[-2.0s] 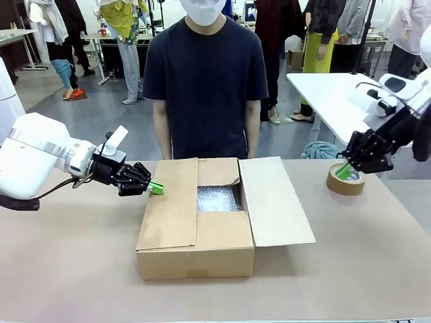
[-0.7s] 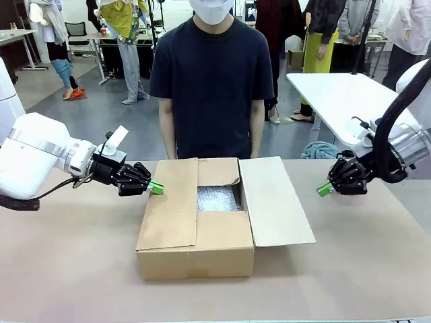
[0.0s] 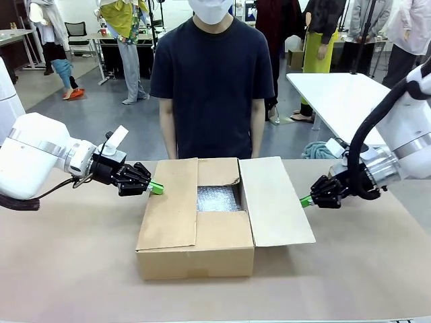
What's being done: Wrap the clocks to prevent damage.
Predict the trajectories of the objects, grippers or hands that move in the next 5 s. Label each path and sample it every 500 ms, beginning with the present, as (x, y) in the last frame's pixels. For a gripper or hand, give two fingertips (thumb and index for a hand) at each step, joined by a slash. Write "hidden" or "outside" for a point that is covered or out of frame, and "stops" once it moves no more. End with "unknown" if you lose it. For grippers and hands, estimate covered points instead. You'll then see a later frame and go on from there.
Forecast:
brown cardboard box: (211, 216) (211, 214) (210, 213) (203, 214) (196, 216) stops
roll of brown packing tape: hidden hidden (345, 180) (345, 180) (345, 180) (345, 180) (345, 180) hidden hidden hidden (216, 120)
hand on the left: outside outside outside outside outside outside outside (190, 161)/(185, 170) (195, 152)/(191, 161) (204, 136)/(201, 147) (213, 120)/(211, 133)
hand on the right: outside outside outside outside outside (274, 159)/(280, 163) (321, 148)/(329, 147) (323, 157)/(334, 159) (299, 143)/(308, 148) (267, 129)/(271, 135) (235, 115)/(234, 123)
robot's right gripper: (298, 205)/(298, 205) (282, 193)/(282, 193) (268, 187)/(268, 188) (249, 183)/(249, 184) (239, 188)/(239, 188) (235, 192)/(235, 192) stops

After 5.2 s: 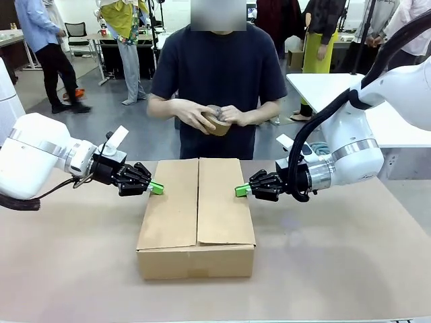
roll of brown packing tape: (216, 120) (207, 132) (198, 143) (192, 153) (195, 159) (195, 164) (196, 167) (196, 168) (197, 160) (197, 152) (196, 143)
hand on the left: (217, 113)/(215, 128) (205, 137)/(204, 149) (194, 161)/(192, 171) (187, 195)/(184, 203) (195, 236)/(193, 241) (198, 253)/(197, 258) (196, 262)/(197, 269) (214, 250)/(204, 260) (215, 245)/(204, 262) (217, 240)/(204, 263) (217, 239)/(204, 264)
hand on the right: (222, 109)/(220, 118) (210, 117)/(212, 128) (198, 125)/(204, 138) (189, 133)/(191, 145) (192, 145)/(180, 151) (193, 152)/(181, 156) (195, 155)/(181, 159) (195, 154)/(181, 159) (194, 144)/(183, 153) (193, 135)/(185, 147) (192, 125)/(184, 135)

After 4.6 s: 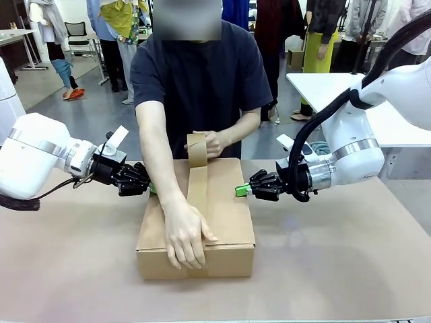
roll of brown packing tape: (197, 151) (195, 141) (196, 146) (197, 154) (199, 156) (203, 145) (268, 159) (333, 173) (345, 177) stops
hand on the left: (217, 240)/(204, 264) (217, 239)/(204, 264) (219, 233)/(208, 257) (220, 216)/(209, 240) (207, 157)/(211, 172) (205, 160)/(211, 168) (195, 161)/(196, 169) (185, 162)/(181, 170) outside outside (169, 150)/(165, 156)
hand on the right: (193, 133)/(185, 146) (192, 124)/(184, 133) (193, 133)/(185, 138) (195, 145)/(187, 146) (195, 148)/(191, 147) (203, 136)/(195, 135) (261, 148)/(262, 148) (318, 159)/(328, 161) (281, 161)/(289, 166) (244, 162)/(248, 169) (240, 149)/(244, 153)
robot's left gripper: (163, 191)/(163, 191) (163, 191)/(163, 191) (163, 191)/(163, 191) (163, 191)/(163, 191) (163, 191)/(163, 191) (163, 191)/(163, 191) (163, 191)/(163, 191) (163, 191)/(163, 191) (158, 185)/(158, 185) (115, 153)/(115, 153) (90, 135)/(90, 135)
robot's right gripper: (236, 192)/(236, 192) (236, 192)/(236, 192) (236, 192)/(236, 192) (236, 192)/(236, 192) (236, 192)/(236, 192) (236, 192)/(236, 192) (236, 192)/(236, 192) (236, 192)/(236, 192) (237, 186)/(237, 186) (268, 152)/(269, 152) (289, 134)/(289, 134)

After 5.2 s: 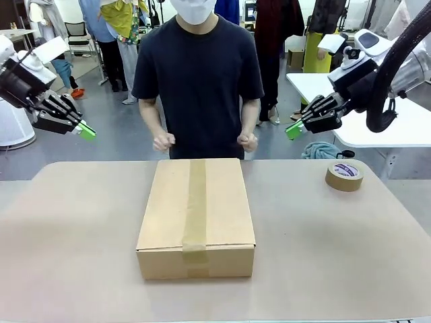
brown cardboard box: (196, 219) (197, 219) (197, 187) (213, 151) (275, 118) (310, 92) (332, 87) (359, 93) (375, 101) (379, 106) (380, 108)
hand on the left: (174, 141)/(169, 145) (156, 166)/(152, 185) (166, 135)/(155, 153) (181, 112)/(175, 125) (228, 95)/(233, 107) (277, 84)/(289, 91) (305, 84)/(322, 88) (328, 88)/(340, 94) outside outside outside
hand on the right: (238, 140)/(243, 143) (239, 156)/(247, 178) (234, 135)/(245, 152) (241, 111)/(251, 125) (266, 87)/(273, 95) (276, 71)/(284, 78) (288, 71)/(297, 76) (317, 74)/(325, 80) (333, 83)/(339, 89) (336, 87)/(341, 95) (335, 87)/(341, 96)
robot's left gripper: (94, 138)/(94, 138) (95, 139)/(95, 139) (94, 139)/(94, 139) (94, 139)/(94, 139) (89, 139)/(95, 132) (80, 135)/(88, 126) (71, 142)/(87, 125) (67, 142)/(86, 125) (67, 142)/(86, 124) (57, 129)/(75, 117) (49, 131)/(67, 120)
robot's right gripper: (287, 135)/(287, 135) (286, 136)/(286, 136) (287, 136)/(287, 136) (287, 136)/(287, 136) (287, 132)/(289, 138) (291, 134)/(293, 143) (292, 132)/(299, 147) (288, 133)/(297, 149) (289, 132)/(297, 148) (314, 123)/(313, 136) (321, 129)/(321, 143)

